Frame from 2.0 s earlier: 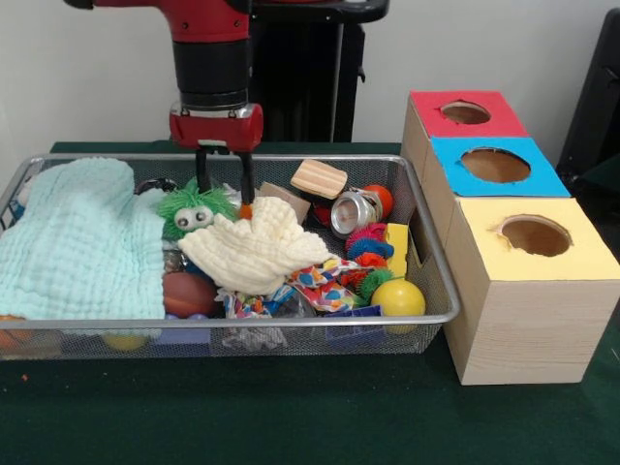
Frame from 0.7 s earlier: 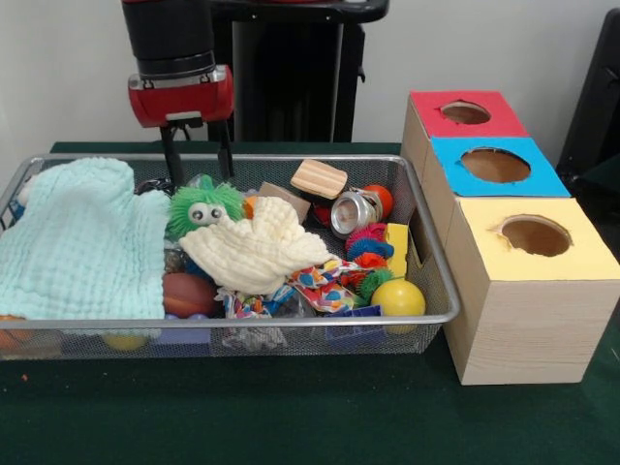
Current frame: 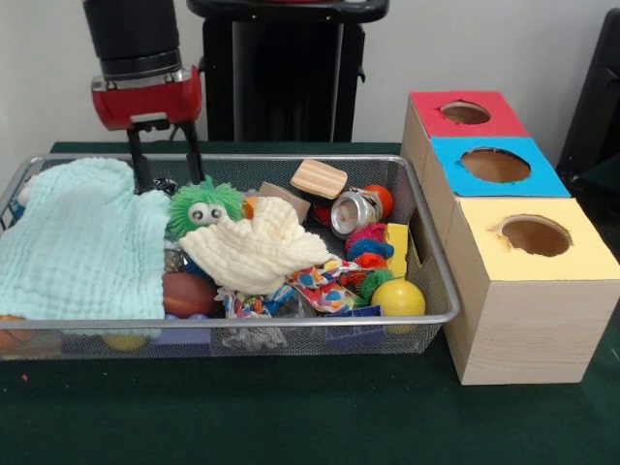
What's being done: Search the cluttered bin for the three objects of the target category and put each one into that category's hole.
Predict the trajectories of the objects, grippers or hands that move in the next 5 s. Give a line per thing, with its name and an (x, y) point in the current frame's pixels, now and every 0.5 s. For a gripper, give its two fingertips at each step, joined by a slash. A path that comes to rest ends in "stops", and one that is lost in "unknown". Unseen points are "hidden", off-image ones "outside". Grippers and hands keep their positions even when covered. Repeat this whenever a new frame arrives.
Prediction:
green spiky toy with eyes: (205, 211) (205, 211) (205, 211) (206, 216) (218, 235) (216, 236) (213, 238) (216, 241) stops
cream cloth: (256, 247) (256, 247) (256, 247) (269, 247) (374, 227) (346, 231) (337, 232) stops
crumpled polka-dot paper: (326, 286) (326, 286) (326, 286) (330, 286) (369, 267) (360, 279) stops
blue spiky ball: (215, 260) (215, 260) (215, 260) (219, 260) (263, 266) (254, 269) stops
orange toy brick: (267, 213) (267, 213) (267, 213) (271, 213) (287, 220) (274, 219) (265, 217) (271, 218) stops
gripper: (190, 184)/(152, 190) (152, 199)/(114, 204) (141, 213)/(101, 218) (213, 257)/(179, 264) (356, 254)/(325, 258) (328, 244)/(296, 241) (290, 246)/(257, 242) (211, 225)/(178, 219) (133, 198)/(103, 190) (150, 209)/(118, 204) (192, 228)/(159, 226)

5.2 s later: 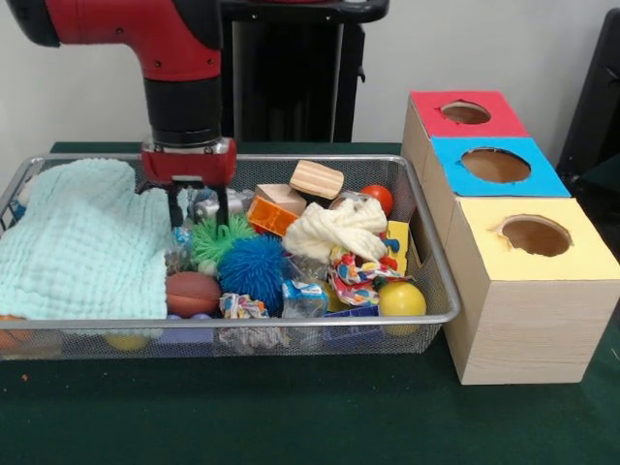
crushed plastic bottle with blue label: (178, 249) (190, 256) (185, 252) (180, 235) (177, 230) stops
gripper: (219, 239)/(186, 239) (211, 246)/(208, 246) (206, 242)/(203, 242) (224, 195)/(222, 195) (308, 176)/(308, 176) (334, 182)/(334, 182) (245, 163)/(245, 163) (196, 147)/(196, 147) (189, 148)/(189, 148) (168, 161)/(168, 161) (164, 179)/(164, 179)

